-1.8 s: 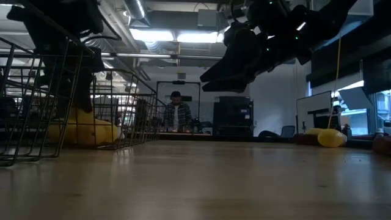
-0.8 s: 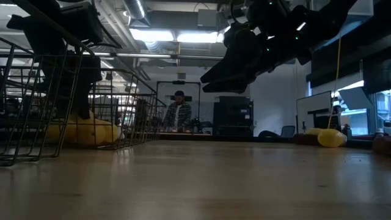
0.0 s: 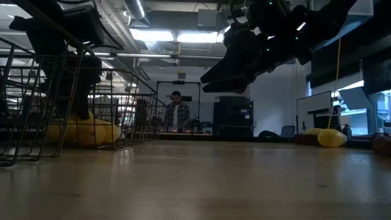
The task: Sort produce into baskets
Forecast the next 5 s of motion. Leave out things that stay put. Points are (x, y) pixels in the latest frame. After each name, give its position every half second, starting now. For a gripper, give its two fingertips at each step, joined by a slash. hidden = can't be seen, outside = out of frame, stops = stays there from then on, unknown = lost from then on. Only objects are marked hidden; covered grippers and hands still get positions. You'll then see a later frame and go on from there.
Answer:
yellow lemon: (332, 138) (332, 138) (332, 138) (332, 138) (332, 138) (332, 138) (332, 138) (356, 139) (325, 140) hidden hidden
yellow lemon: (81, 123) (83, 130) stops
robot's left gripper: (78, 119)/(86, 121) (76, 118)/(89, 120) (91, 103)/(102, 99) (113, 81)/(123, 68) (132, 65)/(140, 48) (132, 65)/(140, 47) (132, 64)/(140, 47) (133, 64)/(141, 47) (133, 64)/(141, 46) (135, 61)/(143, 43) (136, 60)/(144, 42)
robot's right gripper: (203, 81)/(205, 90) (203, 81)/(205, 91) (229, 84)/(232, 88) (281, 92)/(290, 89) (305, 114)/(318, 110) (319, 133)/(331, 125) (319, 138)/(331, 130) (298, 138)/(309, 135) (289, 116)/(296, 117) (355, 92)/(325, 108) outside/(386, 124)

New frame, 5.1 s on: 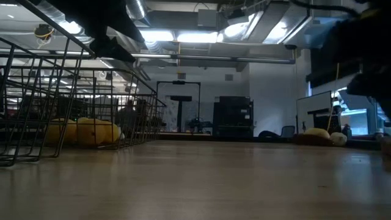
yellow lemon: hidden hidden hidden hidden hidden (332, 141) (331, 141) (318, 140) (295, 139) (280, 136) (226, 130)
robot's left gripper: (136, 60)/(144, 42) (136, 60)/(143, 41) (136, 60)/(144, 42) (136, 60)/(143, 42) (136, 60)/(144, 42) (136, 60)/(144, 42) (136, 60)/(143, 42) (138, 68)/(146, 51) (154, 62)/(161, 42) (162, 43)/(166, 19) (178, 42)/(178, 23)
robot's right gripper: outside outside outside outside (351, 125)/(341, 127) (343, 114)/(325, 113) (356, 134)/(329, 126) (334, 147)/(313, 133) (311, 147)/(303, 140) (299, 138)/(296, 135) (266, 97)/(265, 94)

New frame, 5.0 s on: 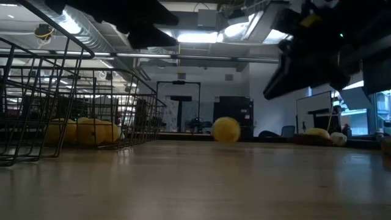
yellow lemon: (226, 130) (189, 134) (205, 135) (214, 136) (223, 135) (226, 136) (227, 135) (225, 120) (220, 68) (215, 37) (212, 28)
robot's left gripper: (178, 42)/(178, 23) (187, 50)/(189, 34) (182, 60)/(184, 44) (181, 60)/(184, 44) (181, 60)/(184, 44) (181, 60)/(184, 44) (181, 60)/(184, 44) (181, 60)/(184, 43) (183, 62)/(192, 39) (195, 41)/(203, 9) (204, 41)/(213, 8)
robot's right gripper: (266, 97)/(265, 94) (260, 97)/(259, 95) (227, 97)/(228, 97) (213, 124)/(215, 120) (214, 139)/(218, 131) (216, 141)/(219, 133) (217, 140)/(219, 133) (214, 123)/(217, 117) (208, 63)/(210, 60) (204, 35)/(206, 29) (201, 25)/(203, 20)

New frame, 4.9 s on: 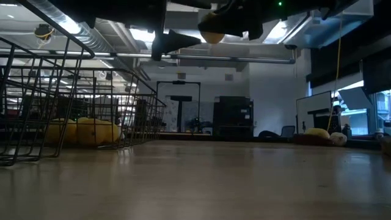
yellow lemon: (213, 28) (212, 26) (211, 25) (179, 32) (139, 41) (98, 70) (89, 99) (83, 115) (79, 122) (76, 128) (75, 131)
yellow lemon: (62, 131) (62, 131) (62, 131) (62, 131) (62, 131) (62, 131) (62, 131) (58, 131) (52, 131) (46, 131) (44, 131)
robot's left gripper: (202, 41)/(211, 9) (211, 42)/(218, 6) (212, 37)/(217, 10) (199, 35)/(204, 10) (149, 41)/(153, 23) (101, 77)/(106, 68) (89, 102)/(97, 101) (81, 117)/(90, 118) (81, 120)/(88, 124) (87, 109)/(95, 110) (136, 71)/(145, 57)
robot's right gripper: (201, 27)/(203, 22) (200, 21)/(201, 17) (200, 18)/(200, 16) (225, 9)/(229, 1) (263, 70)/(258, 65) (262, 79)/(259, 72) stops

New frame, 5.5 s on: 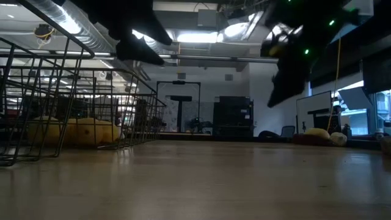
long dark sweet potato: (313, 140) (313, 140) (313, 140) (313, 140) (313, 140) (316, 140) (314, 140) (307, 140) (299, 141) (266, 109) (232, 53)
robot's left gripper: (164, 64)/(171, 45) (165, 74)/(172, 58) (168, 70)/(175, 53) (168, 70)/(175, 53) (168, 70)/(175, 53) (168, 70)/(175, 54) (168, 70)/(175, 54) (168, 70)/(175, 54) (168, 70)/(175, 53) (173, 64)/(180, 45) (194, 60)/(202, 42)
robot's right gripper: (270, 105)/(275, 94) (286, 119)/(294, 111) (291, 123)/(304, 120) (297, 135)/(308, 129) (296, 135)/(305, 131) (299, 140)/(307, 135) (299, 143)/(306, 140) (291, 144)/(296, 141) (278, 142)/(280, 141) (246, 102)/(247, 103) (218, 32)/(218, 39)

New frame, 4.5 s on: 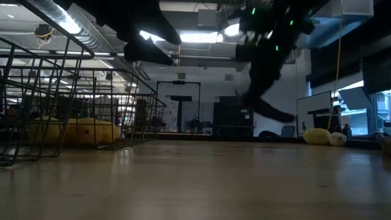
long dark sweet potato: (266, 109) (232, 53) (219, 41) (207, 30) hidden hidden hidden hidden hidden hidden hidden
robot's left gripper: (173, 64)/(180, 45) (194, 60)/(202, 42) (206, 40)/(215, 18) (209, 32)/(214, 19) (209, 29)/(212, 21) (185, 8)/outside outside outside outside outside outside
robot's right gripper: (246, 102)/(247, 103) (218, 32)/(218, 39) outside/(199, 2) outside outside/(194, 0) (248, 6)/(238, 25) (261, 46)/(253, 60) (261, 47)/(252, 61) (258, 50)/(251, 62) stops

